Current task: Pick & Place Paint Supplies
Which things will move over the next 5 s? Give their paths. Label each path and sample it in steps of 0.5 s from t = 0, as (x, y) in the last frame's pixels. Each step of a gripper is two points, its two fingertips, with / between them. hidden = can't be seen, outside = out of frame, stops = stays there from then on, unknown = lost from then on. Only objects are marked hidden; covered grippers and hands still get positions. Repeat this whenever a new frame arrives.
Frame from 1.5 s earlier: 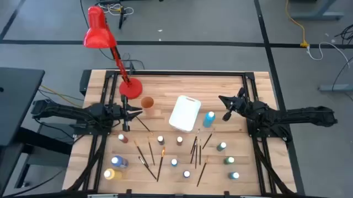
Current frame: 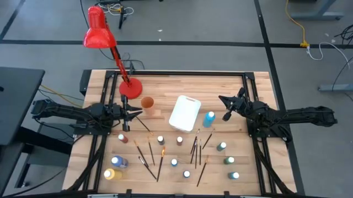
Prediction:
light blue paint bottle: (209, 119) (209, 119) (209, 119) (209, 119) (209, 119) (209, 119) (209, 119) (209, 119) (208, 117) (204, 110) (194, 103)
robot's left gripper: (142, 109)/(143, 112) (142, 109)/(143, 112) (142, 109)/(143, 111) (141, 110)/(141, 112) (140, 106)/(140, 111) (140, 102)/(140, 108) (141, 100)/(142, 106) (141, 100)/(141, 106) (141, 100)/(141, 106) (140, 96)/(141, 102) (139, 93)/(141, 99)
robot's right gripper: (219, 96)/(219, 96) (219, 96)/(219, 96) (219, 96)/(219, 96) (217, 99)/(217, 99) (219, 99)/(219, 99) (214, 113)/(215, 105) (210, 119)/(210, 110) (209, 117)/(209, 112) (211, 115)/(211, 110) (213, 109)/(213, 104) (194, 103)/(194, 98)

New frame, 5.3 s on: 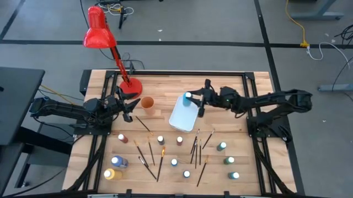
robot's left gripper: (139, 93)/(141, 99) (139, 94)/(141, 99) (139, 94)/(141, 99) (139, 94)/(141, 100) (141, 98)/(142, 103) (133, 137)/(128, 142) (117, 153)/(110, 155) (115, 163)/(108, 164) (121, 163)/(114, 165) stops
robot's right gripper: (186, 97)/(187, 93) (182, 94)/(183, 91) (182, 94)/(184, 91) (182, 91)/(186, 85) (179, 96)/(181, 89) (178, 101)/(180, 94) stops

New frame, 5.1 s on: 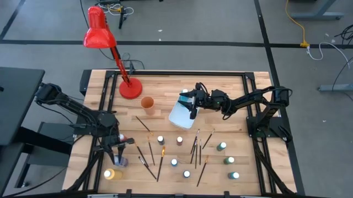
dark blue paint bottle: (120, 161) (120, 161) (120, 162) (124, 160) (141, 149) (151, 134) (153, 124) (153, 123) (153, 121) (163, 120) (181, 113)
robot's left gripper: (119, 163)/(114, 165) (118, 165)/(110, 167) (121, 165)/(115, 167) (124, 164)/(118, 166) (143, 148)/(140, 153) (153, 131)/(151, 136) (156, 121)/(154, 126) (156, 120)/(155, 125) (156, 116)/(155, 123) stops
robot's right gripper: (178, 101)/(180, 95) (178, 101)/(180, 95) (178, 100)/(180, 93) (178, 100)/(180, 93) (178, 111)/(177, 104) (166, 130)/(164, 119) (153, 131)/(152, 119) (150, 128)/(149, 119) (151, 127)/(151, 120) (164, 126)/(164, 118) (181, 115)/(184, 107)

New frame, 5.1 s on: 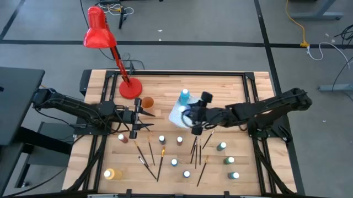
dark blue paint bottle: (185, 111) (194, 105) (193, 102) stops
robot's left gripper: (155, 116)/(154, 124) (155, 116)/(154, 124) (155, 115)/(154, 123) (155, 115)/(154, 123) (155, 115)/(154, 123) (155, 115)/(154, 123) (155, 115)/(154, 123) (153, 130)/(150, 138) (123, 158)/(114, 160) (112, 171)/(103, 172) (111, 176)/(103, 176)
robot's right gripper: (185, 114)/(187, 105) (195, 104)/(199, 97) (191, 102)/(195, 96) (189, 98)/(193, 93) (188, 100)/(193, 94) (188, 98)/(194, 92) (187, 97)/(192, 90) (184, 112)/(184, 102) stops

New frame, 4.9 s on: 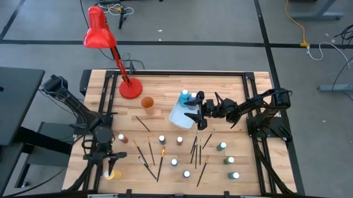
yellow paint bottle: (113, 174) (114, 174) (113, 175) (117, 175) (125, 174) (144, 150) (156, 124) (161, 113) (163, 112) (168, 111) (168, 112)
robot's left gripper: (110, 176)/(102, 176) (111, 176)/(104, 176) (110, 178)/(102, 179) (114, 181)/(108, 182) (124, 178)/(119, 181) (145, 150)/(142, 155) (157, 119)/(156, 124) (163, 105)/(164, 110) (164, 105)/(164, 110) (172, 105)/(173, 111) (172, 106)/(172, 112)
robot's right gripper: (184, 113)/(184, 104) (184, 114)/(184, 104) (184, 113)/(184, 103) (184, 113)/(184, 103) (178, 112)/(177, 102) (166, 132)/(163, 121) (164, 130)/(162, 116) (162, 119)/(164, 105) (162, 116)/(164, 102) (162, 117)/(163, 104) (163, 116)/(163, 107)

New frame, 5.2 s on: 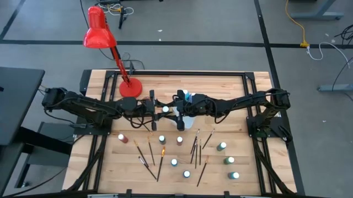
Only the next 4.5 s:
yellow paint bottle: (168, 112) (171, 108) (176, 104) (179, 104) stops
robot's left gripper: (172, 107)/(172, 112) (171, 102)/(173, 111) (169, 97)/(172, 106) (170, 98)/(172, 107) (170, 98)/(172, 107) (170, 98)/(172, 107) (170, 98)/(172, 107) (170, 98)/(172, 107) (171, 106)/(171, 115) (158, 107)/(158, 116)
robot's right gripper: (163, 116)/(163, 107) (164, 116)/(165, 107) (172, 103)/(176, 94) (174, 103)/(179, 96) (175, 101)/(181, 95) (174, 102)/(180, 96) (174, 102)/(180, 95) (173, 102)/(179, 95) (173, 106)/(179, 97) (173, 134)/(171, 123)

